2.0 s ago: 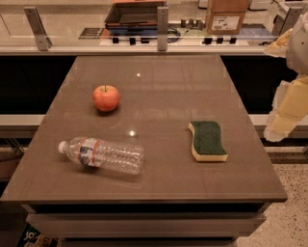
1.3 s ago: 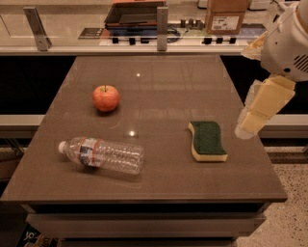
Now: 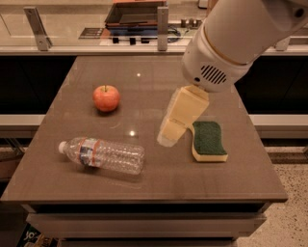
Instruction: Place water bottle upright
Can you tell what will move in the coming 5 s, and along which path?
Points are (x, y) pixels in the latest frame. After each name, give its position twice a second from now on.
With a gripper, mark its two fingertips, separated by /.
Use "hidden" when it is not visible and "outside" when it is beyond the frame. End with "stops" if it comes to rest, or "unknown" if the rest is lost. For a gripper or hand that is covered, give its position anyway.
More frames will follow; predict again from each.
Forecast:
robot gripper with yellow fingers: (164, 143)/(185, 60) (145, 148)/(171, 65) (125, 152)/(158, 69) (108, 155)/(142, 74) (98, 157)/(124, 80) (96, 162)/(121, 85) (95, 169)/(119, 94) (88, 177)/(119, 105) (79, 183)/(119, 113) (80, 181)/(117, 122) (93, 170)/(109, 139)

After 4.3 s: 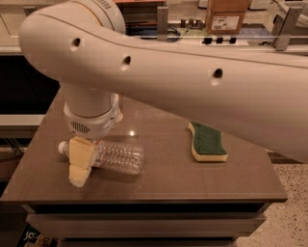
clear plastic water bottle: (103, 155) (103, 155) (104, 155) (104, 155) (104, 152) (104, 143) (104, 130) (101, 120) (90, 116) (80, 112) (73, 108)
robot gripper with yellow fingers: (76, 185)/(120, 116) (89, 174)/(112, 134) (94, 167)/(106, 143) (94, 168)/(106, 144) (94, 164)/(106, 140) (96, 156)/(107, 131) (95, 142)/(106, 118) (91, 132)/(102, 109) (81, 129)/(93, 103) (70, 125)/(85, 97) (64, 121)/(80, 94)

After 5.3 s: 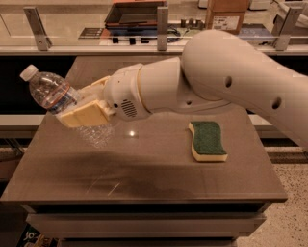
clear plastic water bottle: (68, 107) (64, 110) (59, 114) (61, 118) (63, 123) (68, 123) (70, 123) (76, 122) (76, 122) (79, 119) hidden
robot gripper with yellow fingers: (59, 120)/(77, 93) (51, 122)/(72, 97) (45, 124)/(70, 103) (47, 127)/(72, 108) (49, 130)/(75, 113) (53, 129)/(80, 114) (55, 131)/(82, 115) (61, 130)/(89, 115) (62, 131)/(90, 116) (60, 133)/(100, 112) (48, 149)/(121, 106)

